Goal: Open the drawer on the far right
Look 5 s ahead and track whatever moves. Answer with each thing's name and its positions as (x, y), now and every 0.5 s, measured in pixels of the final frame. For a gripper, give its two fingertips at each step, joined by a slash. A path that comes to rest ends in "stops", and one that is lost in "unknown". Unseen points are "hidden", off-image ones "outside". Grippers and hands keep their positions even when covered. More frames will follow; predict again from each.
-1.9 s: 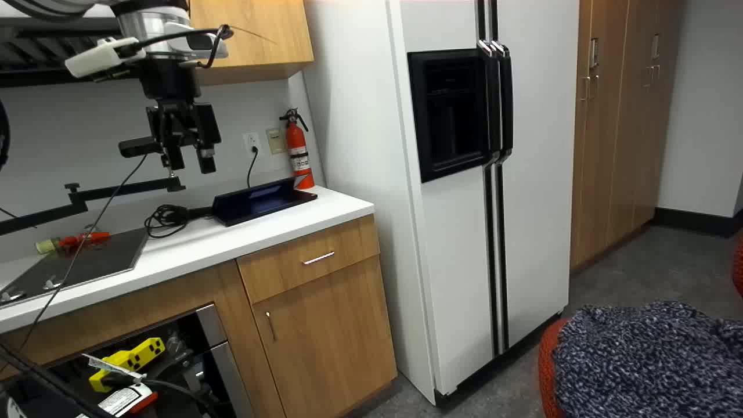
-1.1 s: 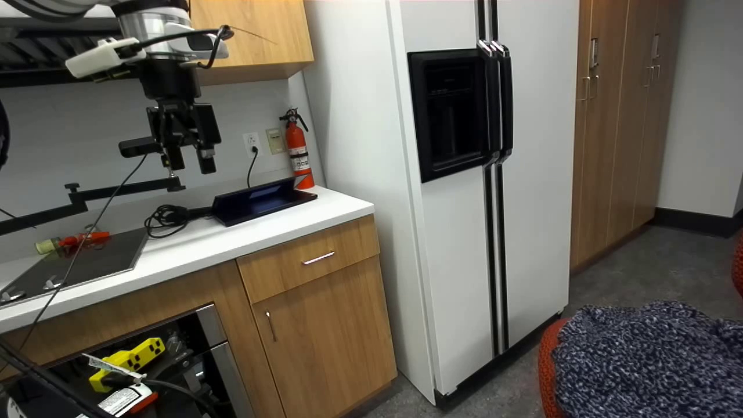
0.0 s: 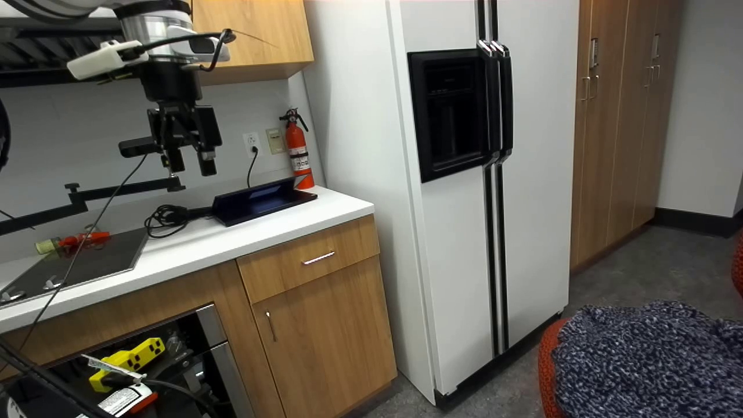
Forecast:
gripper: (208, 174)/(179, 171) (208, 175)/(179, 171) (208, 175)/(179, 171) (248, 166)/(217, 164) (243, 167)/(212, 165) (243, 167)/(212, 165) (259, 177)/(228, 175) (295, 190)/(266, 187) (306, 188)/(279, 185) (310, 199)/(281, 196) (319, 212)/(291, 207)

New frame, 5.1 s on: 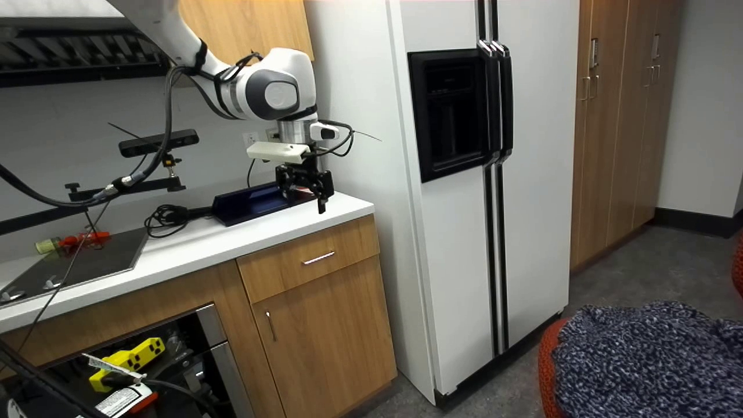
gripper: (320, 212)/(292, 206) (321, 214)/(293, 208) (331, 222)/(303, 218) (348, 232)/(324, 226) (340, 235)/(332, 232) (331, 235)/(331, 235) (331, 235)/(330, 235) (331, 235)/(330, 235) (326, 243)/(325, 243) (319, 251)/(318, 251) (319, 252)/(318, 251)

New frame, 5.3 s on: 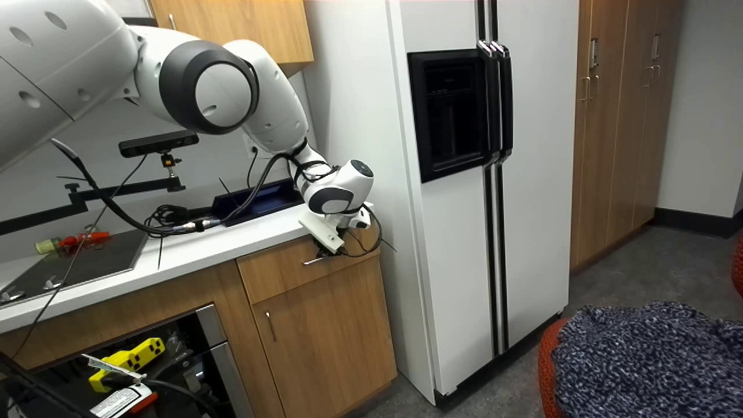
wooden drawer with metal handle: (310, 258) (311, 259) (313, 261) (315, 263) (317, 265) (317, 265) (317, 265) (317, 265) (320, 267) (326, 273) (330, 278)
gripper: (319, 256)/(319, 256) (320, 257)/(320, 257) (324, 259)/(324, 259) (334, 263)/(334, 263) (338, 244)/(338, 244) (326, 208)/(326, 207) (320, 230)/(319, 230) (322, 238)/(322, 238) (327, 244)/(327, 244) (336, 253)/(335, 253) (333, 262)/(333, 262)

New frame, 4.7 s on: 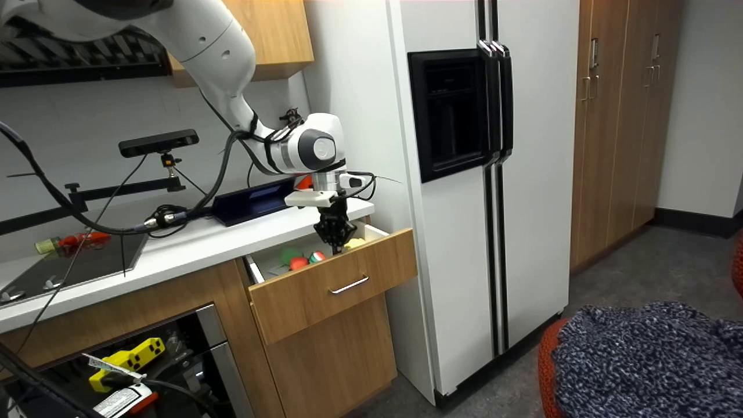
gripper: (337, 258)/(337, 258) (328, 264)/(327, 264) (328, 261)/(328, 261) (340, 253)/(340, 253) (343, 253)/(342, 253) (338, 258)/(338, 258) (343, 250)/(342, 250) (350, 239)/(344, 240) (357, 234)/(335, 237) stops

